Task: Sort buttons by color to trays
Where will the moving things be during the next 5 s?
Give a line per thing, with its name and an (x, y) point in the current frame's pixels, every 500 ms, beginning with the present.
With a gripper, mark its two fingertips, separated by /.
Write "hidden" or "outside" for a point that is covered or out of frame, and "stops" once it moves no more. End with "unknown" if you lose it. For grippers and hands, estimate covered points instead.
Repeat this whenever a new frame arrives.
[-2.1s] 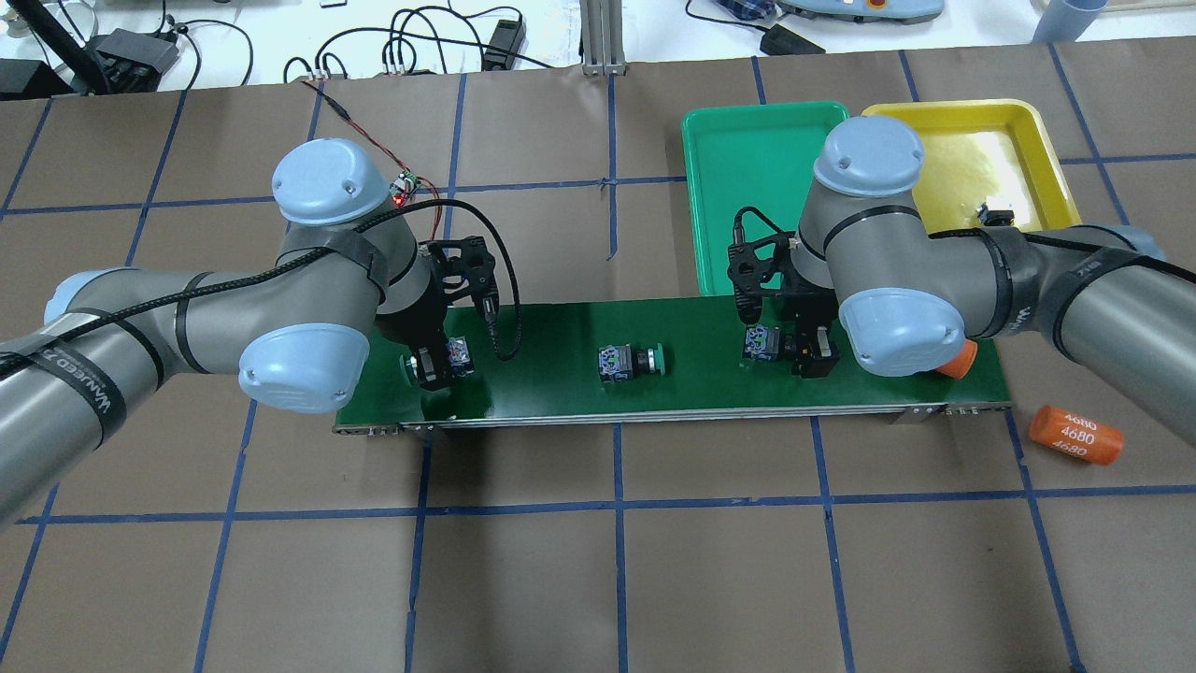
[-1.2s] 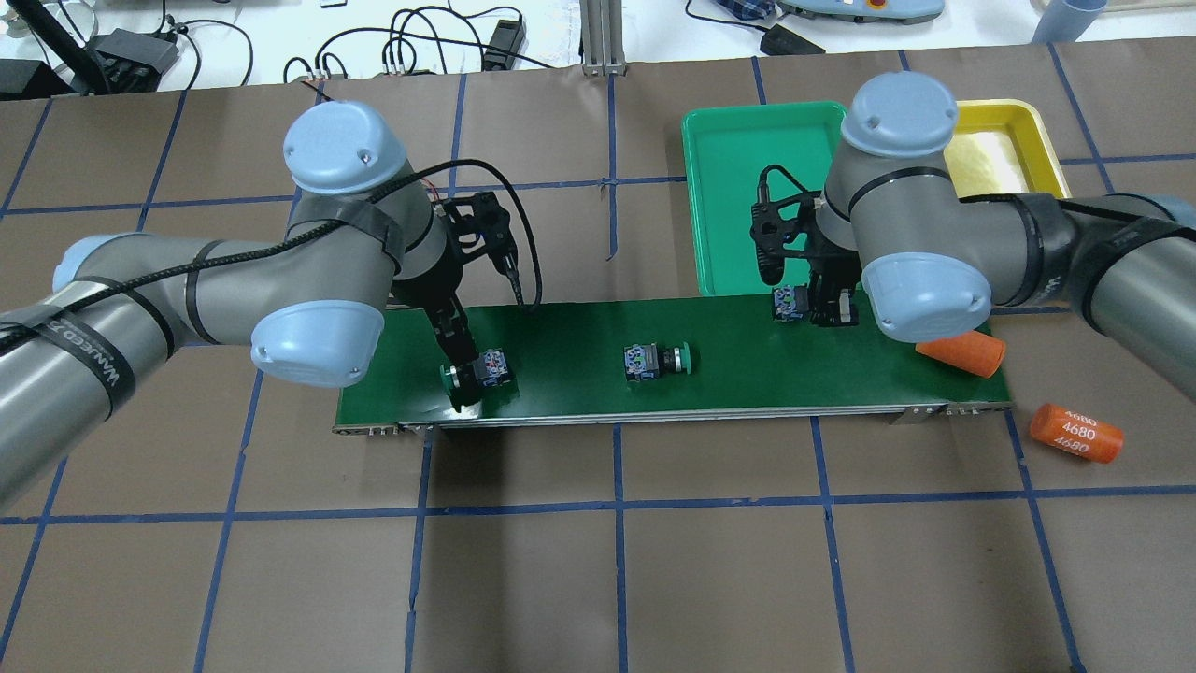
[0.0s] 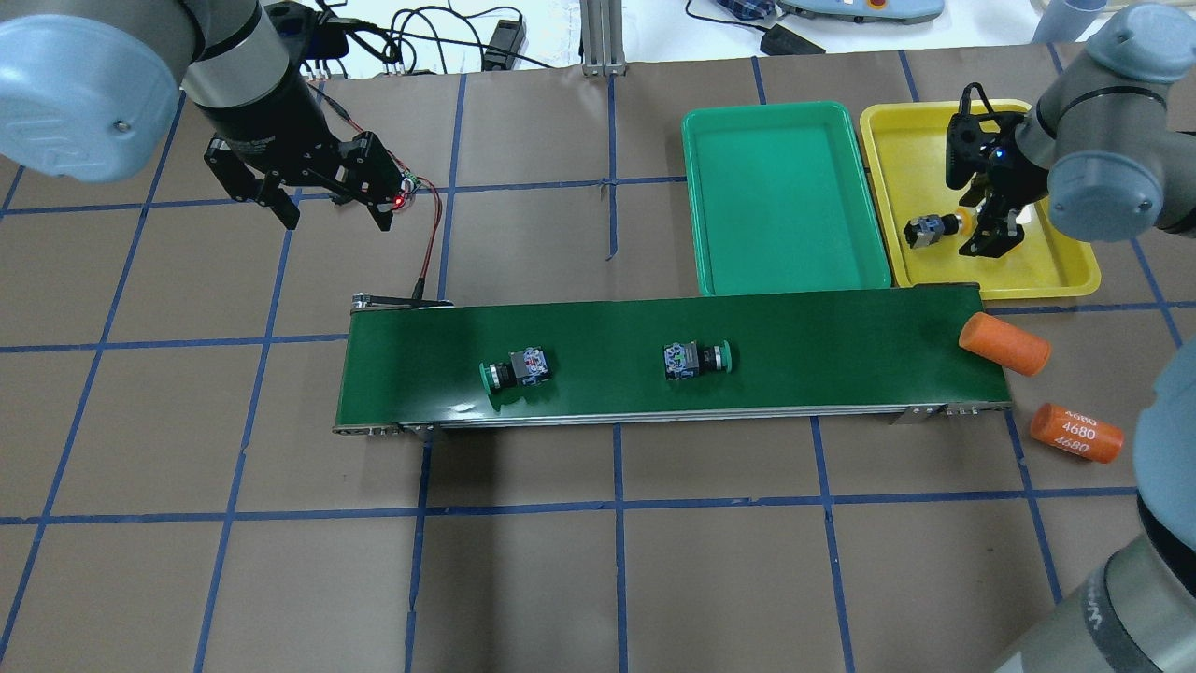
green push button: (516, 370) (533, 370) (548, 369) (562, 369) (578, 368) (593, 367) (608, 366) (624, 366) (640, 365) (654, 365) (669, 365)
green push button: (699, 359) (716, 357) (731, 356) (746, 356) (761, 355) (775, 355) (790, 328) (802, 277) (845, 226) (825, 248) (824, 249)
plain orange cylinder: (1005, 342) (1075, 390) stops
robot's left gripper: (302, 224)/(387, 225) (322, 230)/(410, 227) (324, 234)/(412, 228) (322, 234)/(411, 227) (321, 220)/(412, 212) (317, 208)/(411, 200) (317, 208)/(411, 200) (313, 207)/(407, 199) (312, 193)/(406, 185) stops
robot's right gripper: (970, 250)/(971, 204) (965, 288)/(952, 227) (915, 331)/(898, 268) (858, 353)/(839, 289) (822, 379)/(806, 315) (803, 381)/(788, 320) (799, 367)/(793, 340) (812, 302)/(809, 279) (862, 236)/(861, 214) (872, 236)/(871, 201) (884, 291)/(875, 229)

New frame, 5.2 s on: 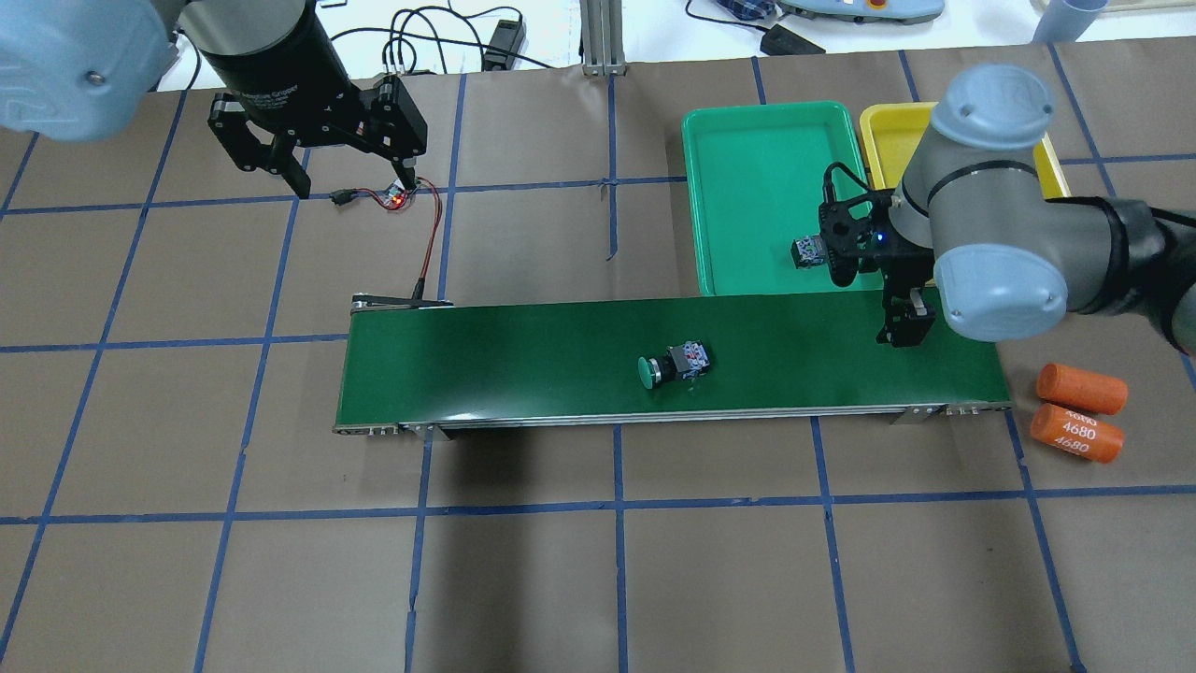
green push button: (675, 365) (688, 365) (703, 364) (718, 363) (733, 363) (746, 353) (759, 342) (773, 316) (792, 241) (798, 227) (797, 214)
robot's right gripper: (884, 331)/(870, 267) (843, 382)/(826, 317) (815, 391)/(804, 325) (803, 392)/(792, 326) (796, 392)/(785, 326) (791, 391)/(780, 329) (789, 382)/(782, 341) (795, 329)/(791, 300) (811, 244)/(810, 216) (820, 239)/(818, 189) (848, 216)/(864, 147)

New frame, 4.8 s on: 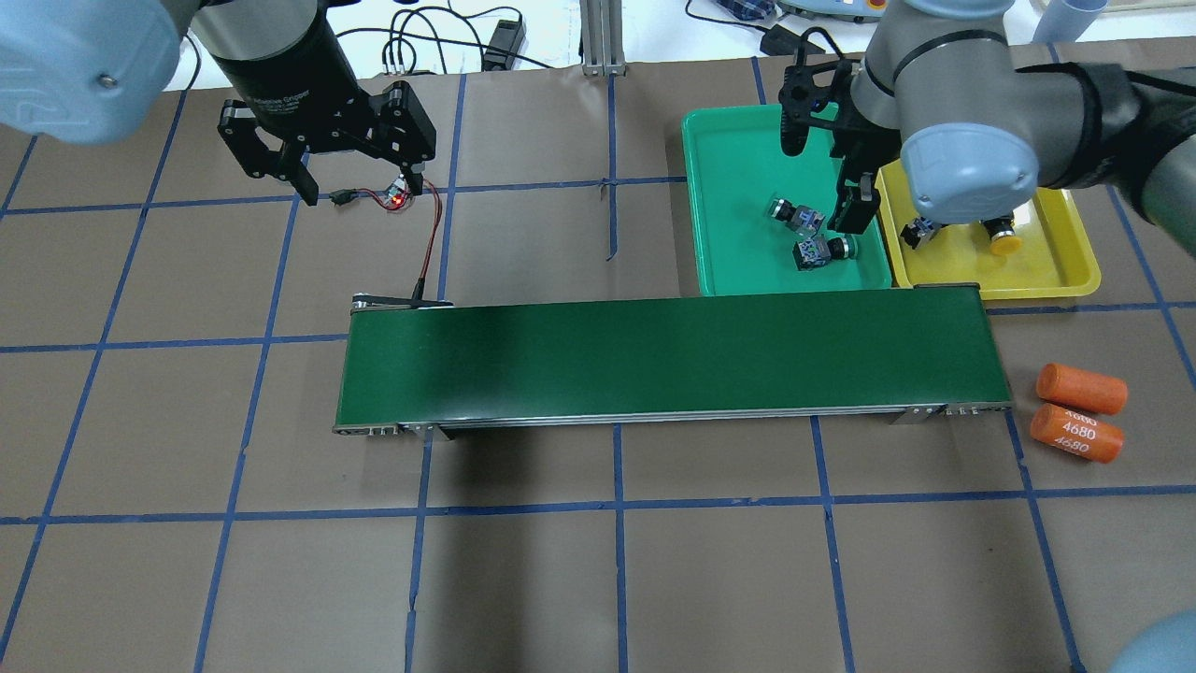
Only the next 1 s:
robot's right gripper: (836, 225)/(840, 158) (856, 205)/(896, 139) (840, 180)/(923, 136)

